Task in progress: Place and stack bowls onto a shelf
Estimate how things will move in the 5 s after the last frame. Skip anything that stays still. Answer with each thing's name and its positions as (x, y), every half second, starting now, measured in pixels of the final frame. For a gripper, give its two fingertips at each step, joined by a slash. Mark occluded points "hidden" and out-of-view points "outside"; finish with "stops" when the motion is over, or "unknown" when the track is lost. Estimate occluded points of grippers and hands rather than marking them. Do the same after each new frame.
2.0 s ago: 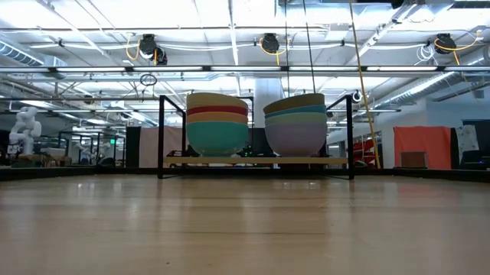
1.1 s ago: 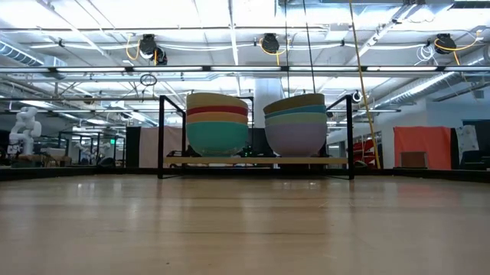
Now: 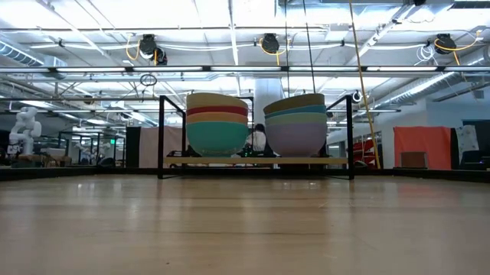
left gripper: outside outside outside outside outside outside outside (97, 8)/(97, 11) (103, 24)/(103, 28) (112, 51)/(112, 54) (121, 78)/(121, 81)
right gripper: outside outside outside (404, 15)/(403, 18) (392, 22)/(391, 25) (379, 29)/(379, 32) (371, 38)/(371, 41) (366, 49)/(366, 52) (364, 59)/(364, 62) (364, 70)/(364, 73) (363, 80)/(364, 83)

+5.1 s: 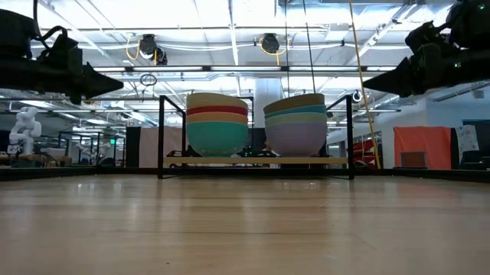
right gripper: (363, 82)/(364, 86) (363, 86)/(363, 89) (362, 90)/(363, 93) stops

